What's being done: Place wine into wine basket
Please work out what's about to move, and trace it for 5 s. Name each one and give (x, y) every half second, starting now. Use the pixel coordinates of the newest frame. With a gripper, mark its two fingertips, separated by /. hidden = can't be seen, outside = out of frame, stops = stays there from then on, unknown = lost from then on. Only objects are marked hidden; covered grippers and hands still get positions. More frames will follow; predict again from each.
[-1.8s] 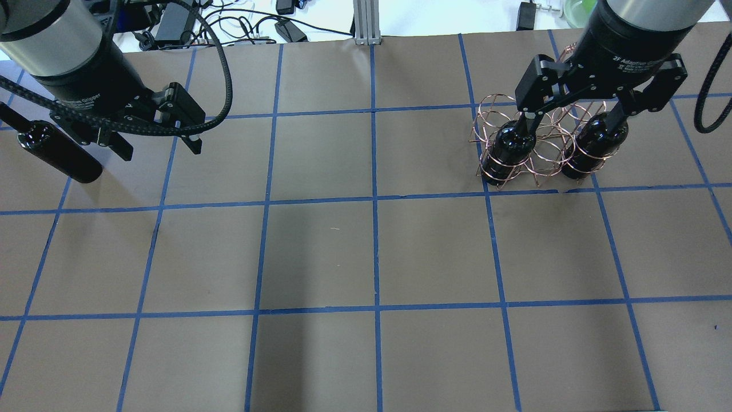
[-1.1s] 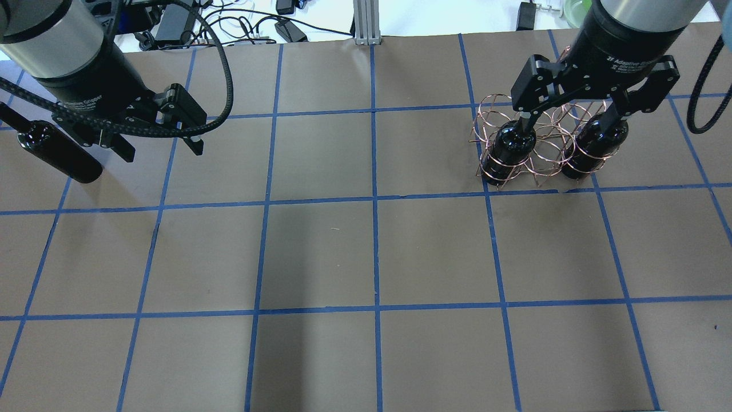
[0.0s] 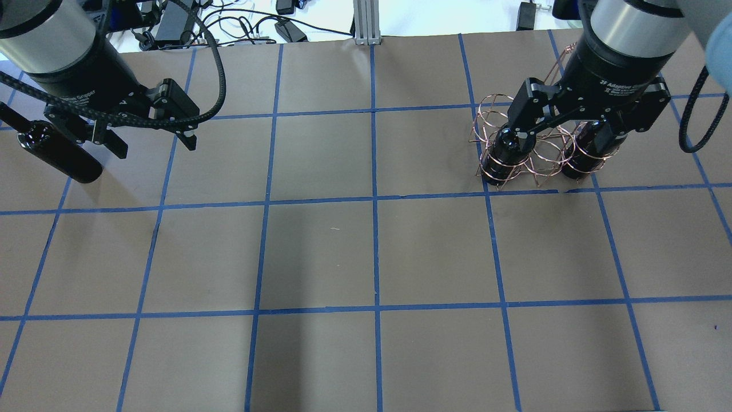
robot's left gripper: (129, 153)/(192, 146) (103, 141)/(166, 135) (51, 128)/(113, 120) outside/(30, 96) outside outside/(1, 94) outside/(11, 97) outside/(20, 104) outside/(30, 105) outside/(34, 111) outside/(33, 114)
robot's right gripper: (525, 146)/(596, 147) (523, 148)/(593, 149) (526, 147)/(595, 148) (531, 135)/(605, 136) (531, 137)/(606, 138) (520, 139)/(592, 143) (522, 131)/(594, 132) (520, 103)/(590, 102) (520, 74)/(590, 73) stops

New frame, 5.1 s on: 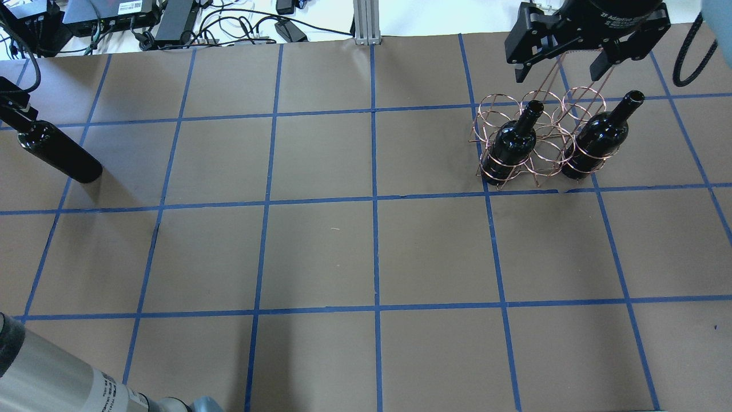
dark wine bottle: (55, 148) (55, 148) (63, 139) (73, 129) (83, 119) (151, 121) (231, 140) (276, 170) (294, 197) (299, 207) (304, 217)
robot's left gripper: outside/(32, 114) outside/(31, 115) (4, 115)/(28, 115) (2, 110)/(17, 110) (24, 86)/(40, 86) (109, 80)/(126, 78) (197, 103)/(215, 99) (255, 142)/(273, 138) (270, 169)/(288, 167) (279, 181)/(296, 179) (284, 187)/(301, 185)
robot's right gripper: (521, 75)/(591, 74) (521, 77)/(591, 76) (522, 79)/(592, 77) (522, 79)/(592, 78) (522, 80)/(592, 79) (522, 83)/(592, 81) (518, 83)/(588, 81) (510, 91)/(578, 89) (525, 100)/(595, 95) (532, 105)/(603, 102) (527, 98)/(597, 97)

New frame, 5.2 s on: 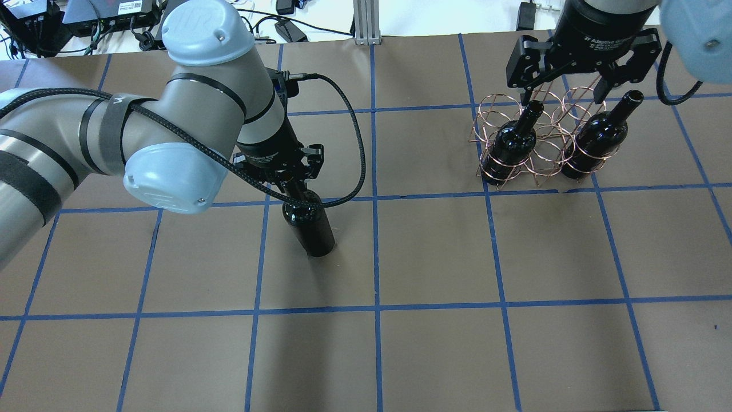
robot's left gripper: (286, 189)/(303, 187) (284, 197)/(303, 195) (273, 195)/(310, 192) (248, 166)/(303, 160) (152, 110)/(213, 106) (104, 114)/(166, 108) (95, 128)/(159, 122) (93, 134)/(157, 127) (91, 135)/(155, 129) stops
robot's right gripper: (527, 100)/(594, 98) (519, 103)/(587, 100) (518, 104)/(586, 101) (494, 111)/(560, 110) (393, 142)/(454, 145) (295, 181)/(353, 191) (263, 196)/(317, 203) (272, 204)/(324, 206) (278, 210)/(325, 211) (292, 212)/(313, 213) (295, 204)/(313, 205)

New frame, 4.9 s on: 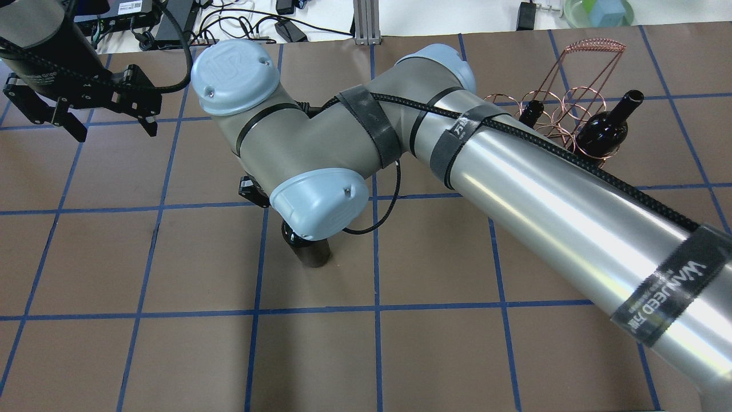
dark wine bottle: (303, 230) (399, 200) (494, 171) (583, 160) (600, 128) (594, 120) (584, 118) (575, 116) (568, 118) (559, 132) (559, 134)
robot's left gripper: (86, 137)/(152, 132) (87, 137)/(152, 132) (85, 140)/(151, 135) (83, 143)/(150, 138) (82, 146)/(148, 141) (83, 149)/(149, 144) (89, 153)/(155, 149) (129, 154)/(194, 155) (150, 155)/(213, 158) (160, 152)/(220, 156) (159, 147)/(219, 151)
robot's right gripper: (293, 207)/(311, 208) (352, 169)/(371, 169) (484, 130)/(505, 129) (592, 117)/(614, 114) (620, 82)/(643, 78) (604, 60)/(625, 56) (596, 60)/(616, 57) (590, 69)/(610, 66) (583, 77)/(602, 75) (571, 88)/(589, 85) (568, 83)/(602, 78)

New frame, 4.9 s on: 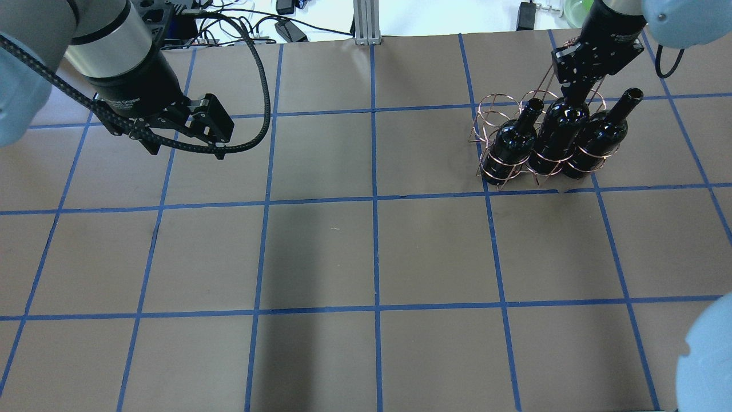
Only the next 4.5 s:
robot's right gripper: (570, 87)/(593, 83) (588, 76)/(652, 67) (551, 100)/(624, 98) (515, 106)/(585, 103) (513, 107)/(582, 103) (512, 105)/(580, 101) (510, 100)/(577, 96) stops

